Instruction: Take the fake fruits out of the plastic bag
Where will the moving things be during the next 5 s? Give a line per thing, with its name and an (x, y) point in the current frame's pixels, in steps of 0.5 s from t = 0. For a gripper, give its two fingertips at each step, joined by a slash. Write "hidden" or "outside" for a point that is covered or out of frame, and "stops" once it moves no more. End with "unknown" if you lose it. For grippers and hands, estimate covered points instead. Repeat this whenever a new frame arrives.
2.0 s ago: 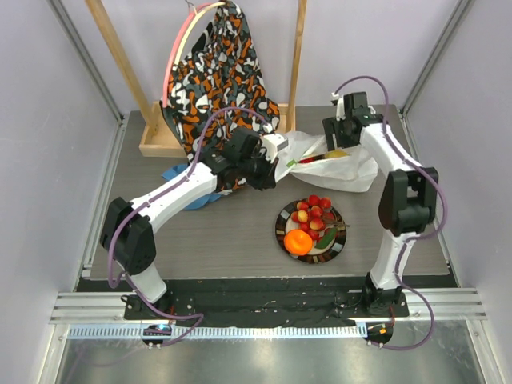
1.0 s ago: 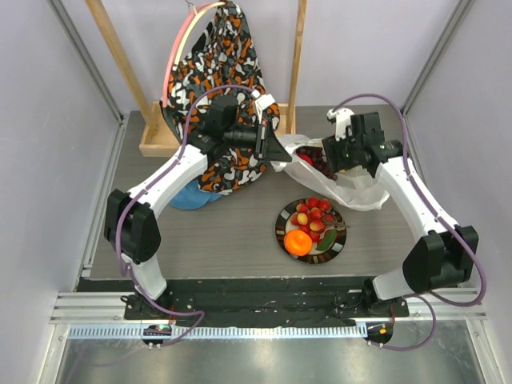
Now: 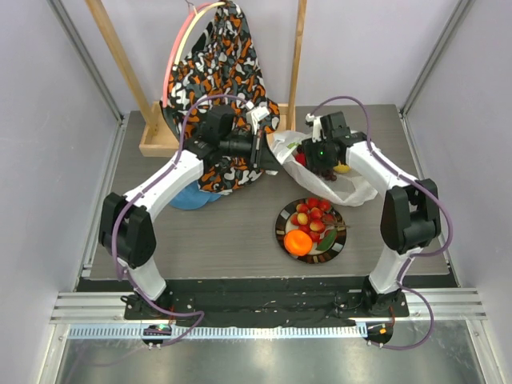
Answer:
white plastic bag: (328, 168) (320, 160) (317, 155) (320, 153) (327, 156) (331, 159) (330, 161) (329, 162) (328, 164) (325, 167) (325, 167)
red apple: (305, 161) (301, 165) (300, 165) (305, 181) (315, 216) (321, 243) (318, 249) (314, 248) stops
orange: (298, 242) (298, 242) (298, 242) (298, 242) (298, 242) (297, 242) (292, 238) (288, 233) stops
robot's left gripper: (282, 167)/(282, 168) (266, 189)/(267, 189) (263, 189)/(264, 189) (266, 181)/(267, 182) (274, 161)/(274, 162) (271, 164)/(272, 164) (268, 165)/(269, 165) (268, 165)/(269, 166) (269, 167)/(270, 168) (270, 175)/(270, 175) (275, 179)/(275, 179)
robot's right gripper: (305, 171)/(317, 168) (291, 177)/(311, 169) (290, 170)/(312, 160) (295, 153)/(312, 144) (303, 186)/(314, 168) (324, 259)/(321, 237) (316, 257)/(312, 236) (310, 259)/(307, 235) (311, 208)/(316, 178) (321, 208)/(323, 202) (328, 173)/(333, 167)

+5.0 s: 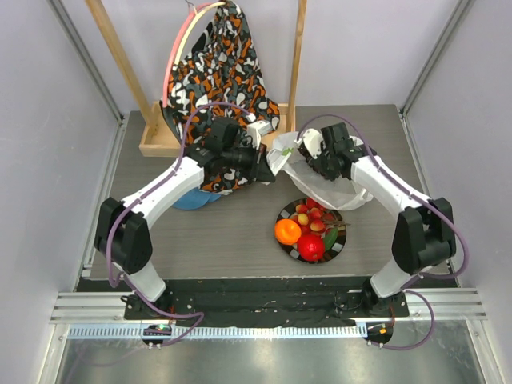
white plastic bag: (325, 168) (323, 162) (316, 150) (328, 155) (340, 160) (342, 154) (342, 153) (342, 153) (341, 153) (336, 159) (335, 163)
yellow lemon: hidden (344, 162) hidden (349, 144) (333, 167) (346, 217) (338, 243) (336, 244) stops
purple grape bunch: (317, 162) (320, 165) (313, 155) (314, 154) (315, 151) (317, 153) (318, 157) (318, 157) (319, 158) stops
robot's left gripper: (275, 179)/(275, 179) (275, 180)/(276, 180) (275, 180)/(275, 181) (280, 174)/(280, 175) (295, 166)/(295, 166) (294, 166)/(294, 166) (288, 171)/(289, 172) (285, 172)/(286, 173) (285, 173)/(286, 173) (285, 177)/(286, 177) (281, 186)/(282, 187)
robot's right gripper: (328, 173)/(332, 167) (333, 169)/(349, 154) (332, 159)/(345, 144) (329, 145)/(344, 134) (315, 167)/(326, 158) (330, 219)/(337, 204) (324, 250)/(326, 235) (319, 249)/(321, 234) (321, 248)/(325, 224) (324, 180)/(333, 170) (326, 214)/(330, 209)

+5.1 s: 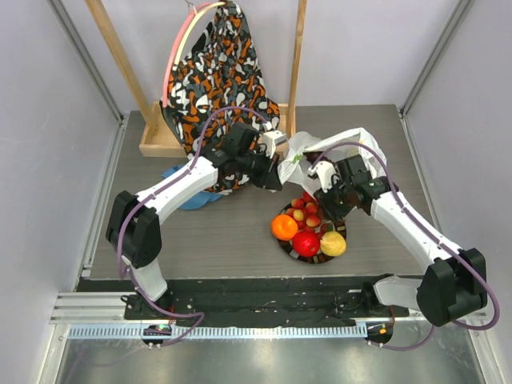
white plastic bag: (335, 164) (330, 169) (328, 167) (329, 159) (335, 158) (336, 162) (331, 167) (326, 165) (324, 156) (327, 150) (338, 154)
purple grape bunch: (320, 162) (322, 162) (322, 162) (322, 161) (320, 155) (319, 156) (320, 162) (320, 162) (318, 158) (318, 153) (327, 148)
robot's left gripper: (281, 187)/(281, 188) (278, 191)/(279, 192) (278, 191)/(278, 192) (277, 191)/(278, 191) (288, 171)/(288, 172) (291, 167)/(292, 167) (279, 185)/(280, 185) (279, 186)/(280, 186) (279, 189)/(279, 190) (280, 188)/(281, 188) (297, 157)/(298, 157)
robot's right gripper: (325, 215)/(333, 207) (325, 164)/(331, 159) (324, 175)/(337, 167) (324, 167)/(334, 160) (330, 143)/(334, 141) (336, 166)/(340, 163) (326, 198)/(331, 195) (323, 171)/(334, 165) (315, 159)/(326, 151) (323, 157)/(323, 157) (332, 143)/(333, 142)

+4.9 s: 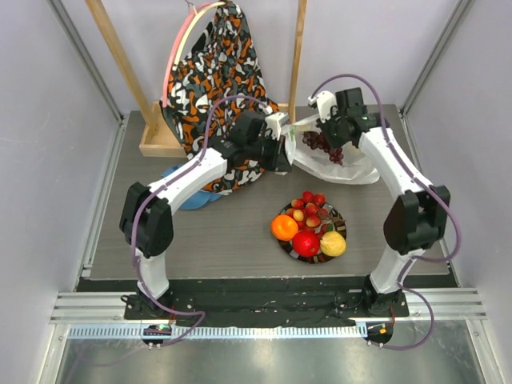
white plastic bag: (334, 151) (348, 161) (350, 163) (342, 161) (348, 158) (349, 158) (349, 164) (350, 162) (350, 148) (358, 127) (361, 125)
purple grape bunch: (323, 146) (336, 152) (322, 162) (315, 210) (313, 221) (315, 222) (317, 219) stops
robot's left gripper: (291, 169)/(292, 169) (302, 148)/(303, 148) (299, 151)/(300, 152) (295, 157)/(296, 157) (293, 159)/(294, 159) (294, 161)/(295, 161) (295, 162)/(296, 163) (307, 136)/(308, 136) (313, 128)/(313, 129) (310, 118)/(314, 122) (296, 119)/(316, 136)
robot's right gripper: (328, 143)/(329, 142) (342, 147)/(343, 146) (326, 158)/(327, 156) (314, 203)/(314, 201) (317, 214)/(317, 213) (324, 218)/(325, 206) (328, 186)/(339, 167) (355, 181)/(383, 164) (388, 168)/(412, 154) (409, 122)/(442, 113) (355, 135)/(384, 125)

